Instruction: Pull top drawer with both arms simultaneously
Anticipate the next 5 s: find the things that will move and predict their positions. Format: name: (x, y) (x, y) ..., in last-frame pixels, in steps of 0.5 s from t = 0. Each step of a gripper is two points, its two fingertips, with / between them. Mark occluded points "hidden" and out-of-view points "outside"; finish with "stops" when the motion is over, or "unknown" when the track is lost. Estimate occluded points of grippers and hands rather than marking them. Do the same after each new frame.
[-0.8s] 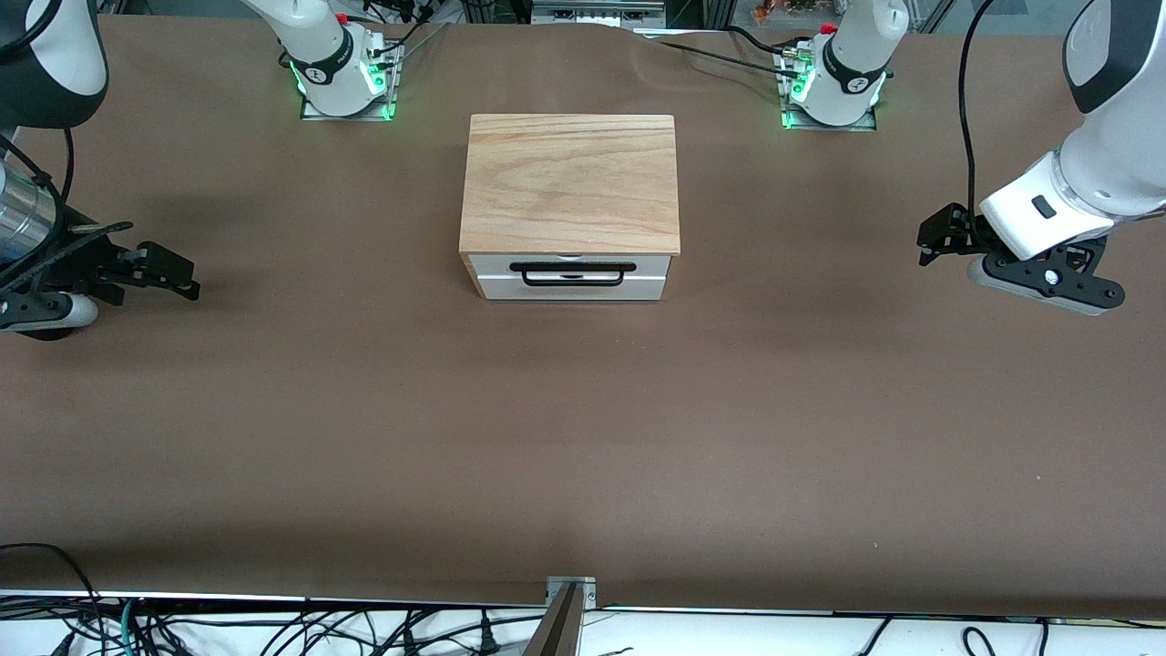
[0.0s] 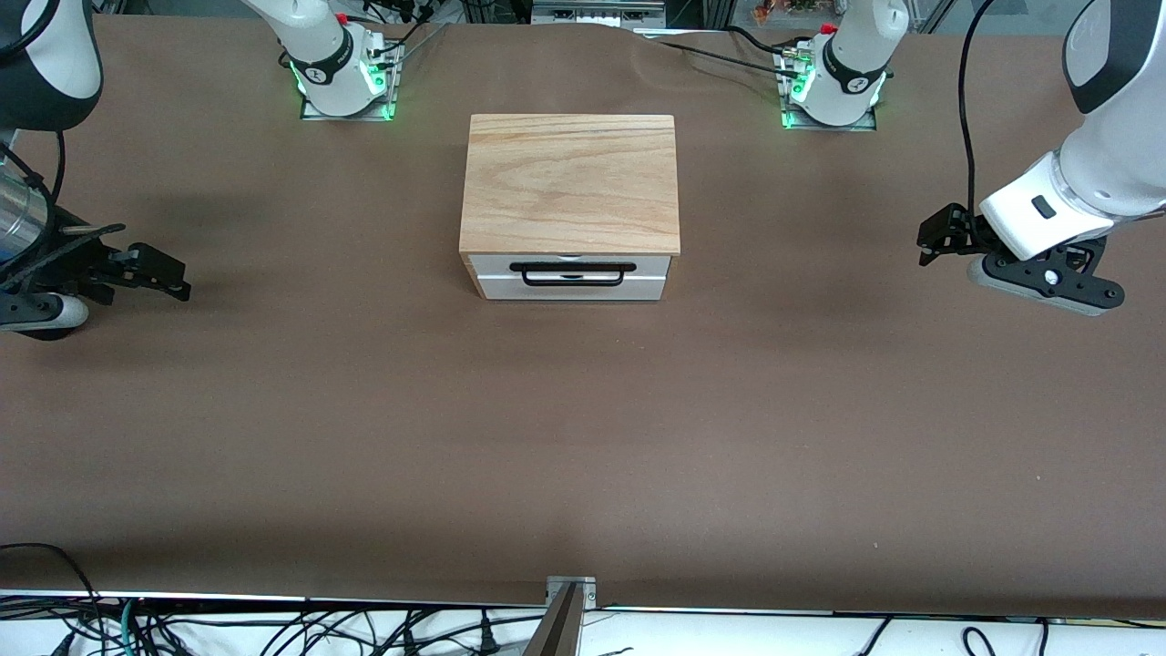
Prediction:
robot's left gripper: (925, 258)/(997, 278) (925, 258)/(996, 278) (924, 258)/(995, 277) (922, 260)/(992, 279) (904, 256)/(969, 278) (794, 261)/(834, 288) (688, 270)/(701, 300) (646, 277)/(640, 302) (624, 269)/(621, 285) (616, 272)/(615, 285) (613, 275)/(612, 279)
robot's right gripper: (113, 298)/(183, 294) (113, 298)/(182, 294) (113, 298)/(182, 294) (113, 298)/(182, 294) (111, 298)/(181, 294) (176, 315)/(238, 309) (345, 342)/(369, 335) (444, 354)/(451, 340) (502, 335)/(502, 317) (518, 303)/(513, 283) (532, 288)/(529, 273)

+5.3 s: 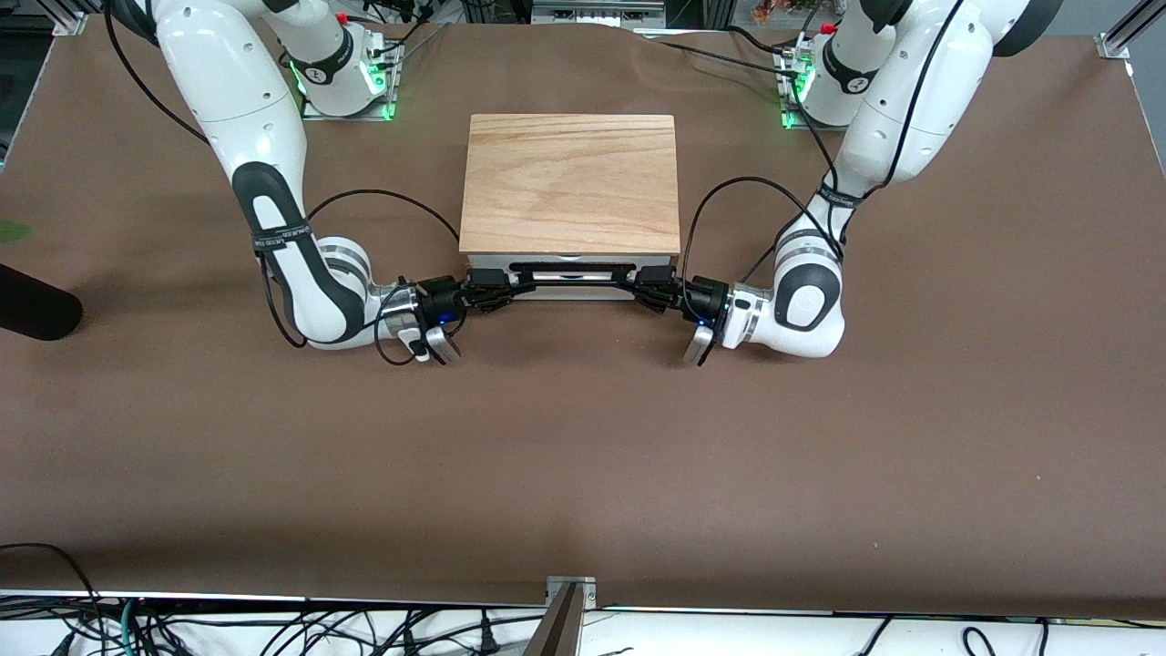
wooden top drawer with white front and black handle: (570, 208) (570, 208) (570, 228) (568, 262) (567, 288) stops
robot's left gripper: (613, 275)/(612, 279) (613, 275)/(612, 279) (612, 297)/(613, 301) (610, 337)/(611, 340) (611, 359)/(611, 362) (608, 364)/(609, 370) (617, 357)/(621, 367) (653, 357)/(672, 373) (736, 352)/(779, 379) (866, 314)/(933, 344) (940, 294)/(1016, 303)
robot's right gripper: (535, 282)/(533, 276) (535, 281)/(534, 277) (534, 304)/(533, 300) (529, 343)/(529, 340) (529, 367)/(528, 364) (525, 382)/(524, 378) (487, 418)/(485, 411) (411, 415)/(437, 409) (320, 400)/(368, 392) (218, 375)/(281, 365) (138, 309)/(208, 301)

